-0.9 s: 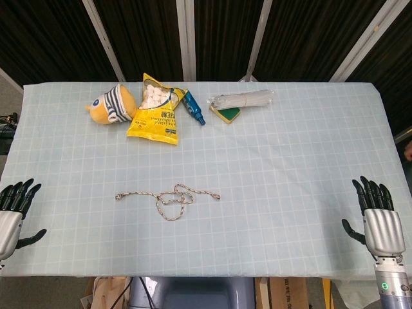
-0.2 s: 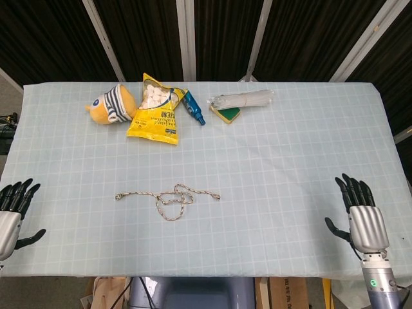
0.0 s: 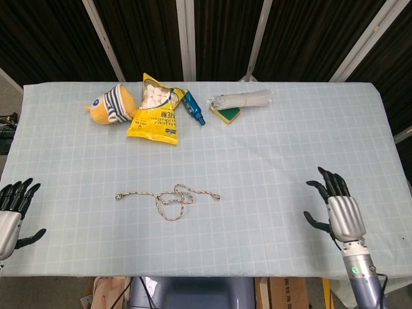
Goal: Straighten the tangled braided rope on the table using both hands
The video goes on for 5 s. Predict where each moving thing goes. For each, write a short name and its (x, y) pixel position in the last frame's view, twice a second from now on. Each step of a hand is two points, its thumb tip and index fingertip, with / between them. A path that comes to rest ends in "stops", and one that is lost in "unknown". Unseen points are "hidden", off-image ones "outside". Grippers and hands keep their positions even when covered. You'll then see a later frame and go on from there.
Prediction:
left robot hand: (45, 230)/(40, 184) (46, 230)/(41, 184) (47, 229)/(41, 183) (48, 228)/(42, 182) (49, 227)/(43, 181) (50, 227)/(43, 180) (50, 227)/(43, 180) (58, 224)/(54, 182) (85, 213)/(88, 186) (114, 199)/(115, 186) (125, 196)/(126, 189)
right robot hand: (305, 212)/(306, 183) (257, 201)/(257, 181) (227, 200)/(227, 187) (217, 201)/(218, 191) (214, 199)/(214, 192) (214, 199)/(214, 194) (216, 197)/(217, 194) (224, 197)/(224, 193) (234, 197)/(234, 194) (239, 196)/(239, 193) (242, 195)/(242, 192)

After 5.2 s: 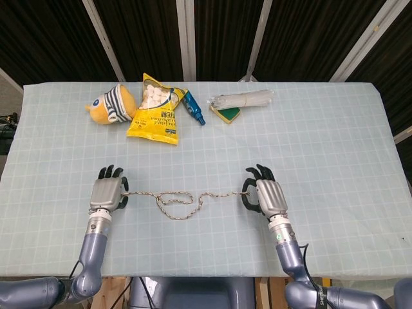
braided rope: (179, 200) (180, 200) (181, 200) (182, 191) (193, 190) (194, 199) (194, 200) (196, 202) (199, 203) stops
left robot hand: (126, 196)/(127, 191) (127, 196)/(128, 192) (127, 194)/(128, 191) (111, 185)/(111, 181) (82, 189)/(82, 186) (66, 198)/(66, 194) (64, 202)/(64, 198) (71, 204)/(71, 201) (78, 208)/(79, 197) (76, 211)/(76, 184) (68, 214)/(63, 174)
right robot hand: (243, 195)/(243, 192) (244, 194)/(244, 191) (245, 194)/(245, 191) (268, 186)/(269, 183) (310, 186)/(311, 183) (329, 192)/(330, 189) (331, 197)/(332, 193) (326, 200)/(327, 197) (323, 202)/(324, 187) (329, 204)/(336, 173) (337, 205)/(346, 169)

